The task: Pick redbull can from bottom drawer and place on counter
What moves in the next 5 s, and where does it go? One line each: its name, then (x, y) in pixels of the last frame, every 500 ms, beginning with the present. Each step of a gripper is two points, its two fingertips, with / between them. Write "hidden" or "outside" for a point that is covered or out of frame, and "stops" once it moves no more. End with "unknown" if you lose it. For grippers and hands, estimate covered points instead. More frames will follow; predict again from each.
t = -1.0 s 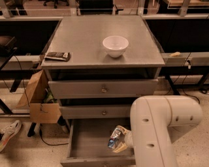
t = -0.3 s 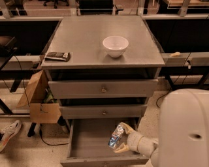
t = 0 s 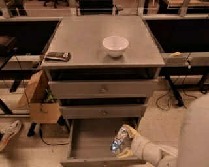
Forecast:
silver and blue Red Bull can: (120, 140) (123, 147) (124, 146) (132, 129) (142, 105) (145, 93) (149, 82) (149, 76) (147, 60) (148, 43) (150, 36)
robot gripper: (124, 125)/(118, 156) (128, 131)/(121, 165) (128, 129)/(121, 165) (138, 113)/(129, 148) (149, 88)/(137, 124) (153, 77)/(139, 113) (158, 65)/(141, 102) (158, 59)/(140, 95) (157, 42)/(138, 79) (158, 26)/(140, 62) (160, 20)/(142, 54)

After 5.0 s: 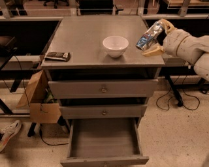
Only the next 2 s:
silver and blue Red Bull can: (150, 36) (151, 37) (153, 39) (146, 40) (127, 39)
robot gripper: (160, 20)/(142, 54) (161, 23)/(144, 55) (162, 25)/(146, 56) (163, 24)/(146, 56) (168, 18)/(144, 56)

